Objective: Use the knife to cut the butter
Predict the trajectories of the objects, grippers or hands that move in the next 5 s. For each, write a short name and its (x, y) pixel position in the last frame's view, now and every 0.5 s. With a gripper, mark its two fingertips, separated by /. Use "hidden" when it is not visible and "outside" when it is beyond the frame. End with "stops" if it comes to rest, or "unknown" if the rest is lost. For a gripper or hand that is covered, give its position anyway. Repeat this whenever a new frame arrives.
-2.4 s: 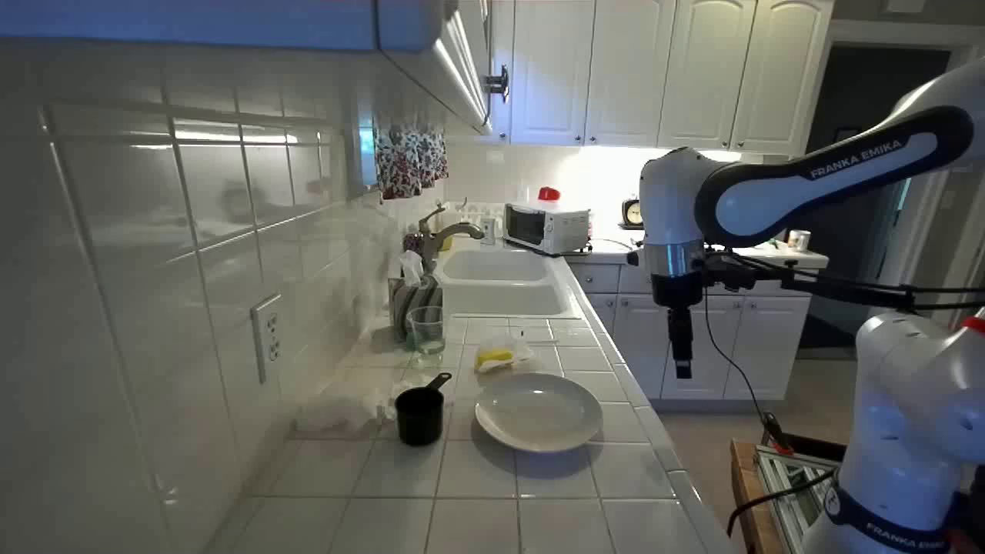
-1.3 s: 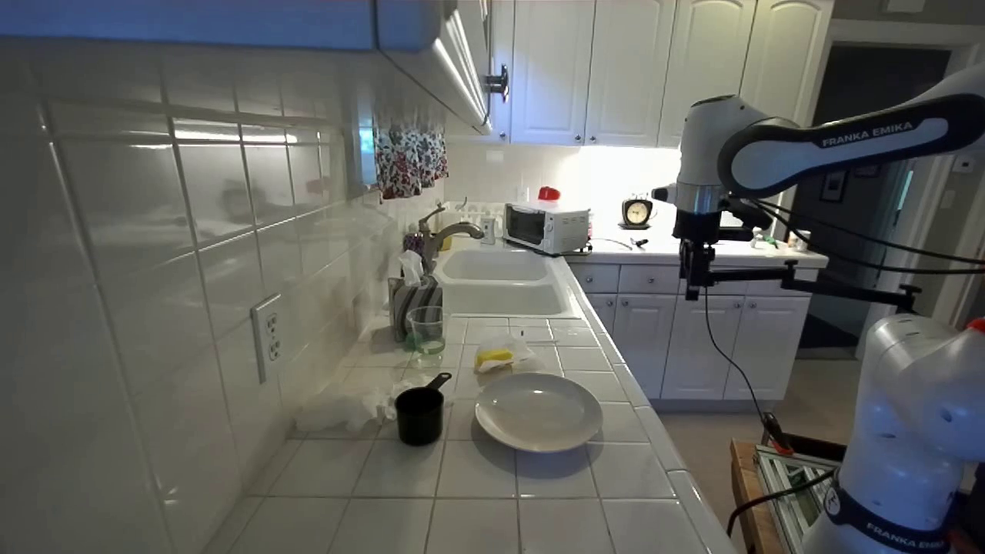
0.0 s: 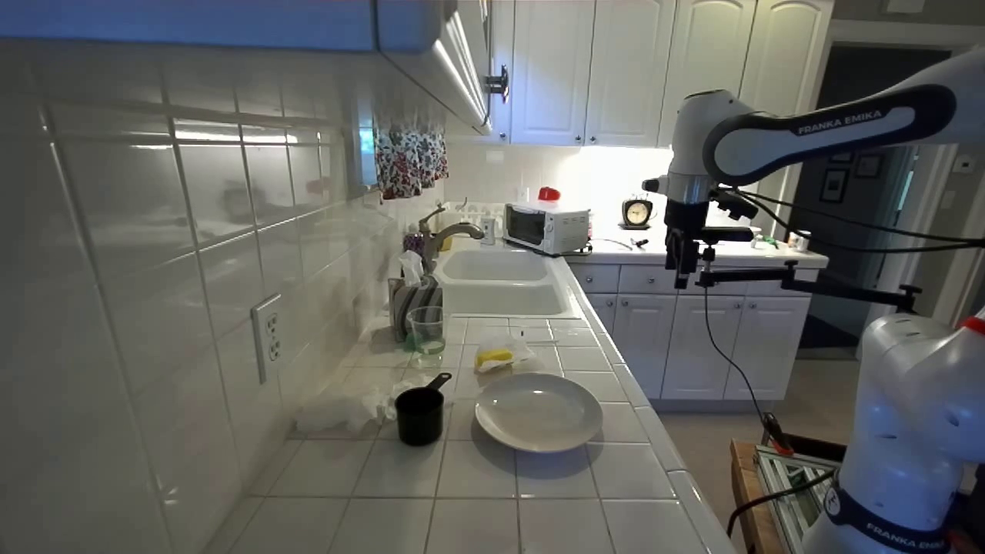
gripper: (670, 270)/(679, 287) (618, 261)/(623, 277) (601, 265)/(604, 281) (580, 280)/(583, 296) (564, 293)/(568, 308) (545, 306)/(551, 322) (544, 319)/(550, 336) (543, 320)/(549, 336) (542, 326)/(547, 342) stops

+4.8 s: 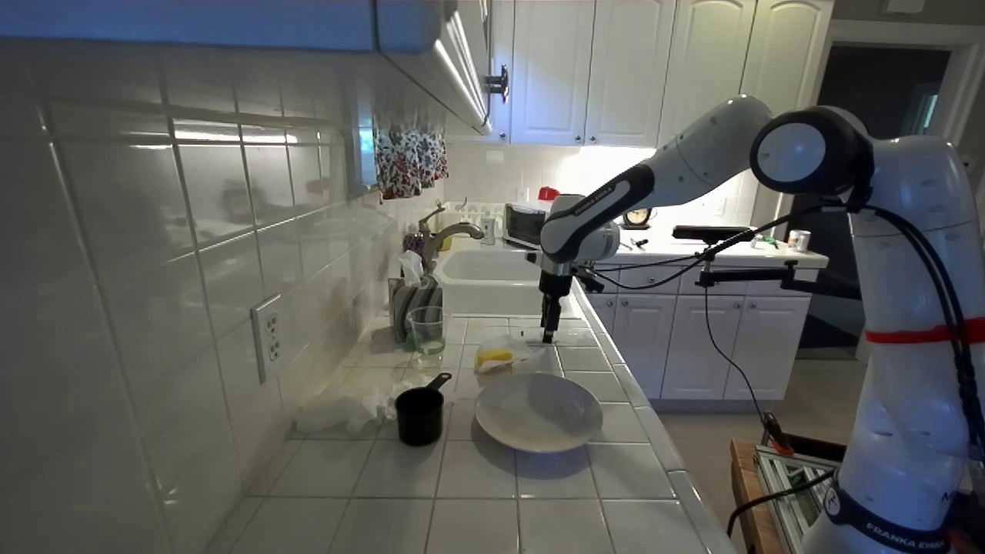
white plastic knife: (529, 342) (529, 342) (529, 342) (529, 342) (529, 342) (529, 342) (529, 342) (529, 341) (529, 327) (535, 312) (540, 315)
gripper: (544, 327)/(547, 342) (536, 332)/(539, 347) (533, 334)/(536, 347) (533, 335)/(536, 346) (533, 337)/(535, 344) (534, 339)/(535, 343) (533, 341)/(534, 343) (534, 340)/(535, 343) (537, 328)/(537, 331) (540, 307)/(539, 311) (554, 310)/(554, 315)

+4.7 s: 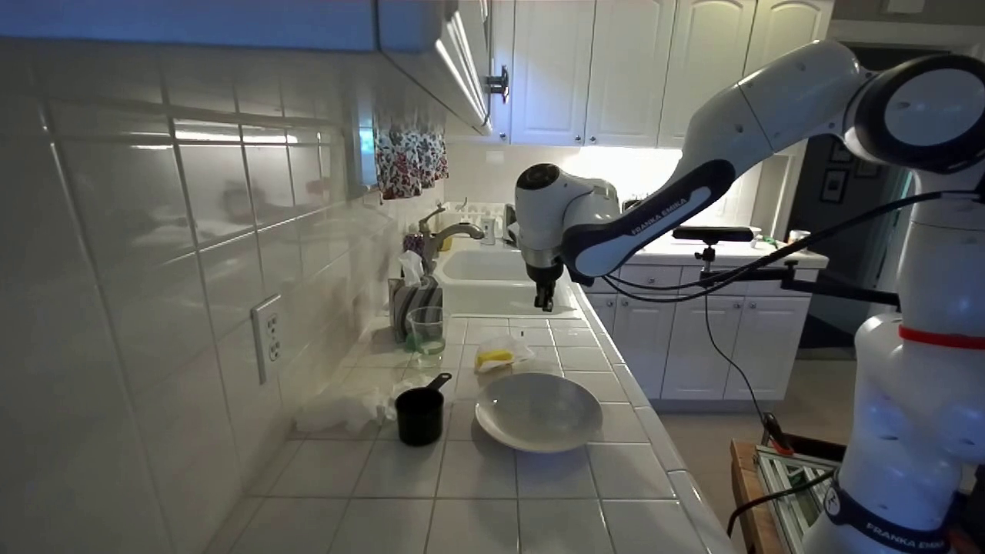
white plastic knife: (537, 308) (541, 318) (541, 325) (534, 325) (526, 326) stops
gripper: (548, 305)/(547, 309) (554, 315)/(554, 319) (543, 321)/(545, 326) (538, 318)/(540, 323) (527, 319)/(530, 324) stops

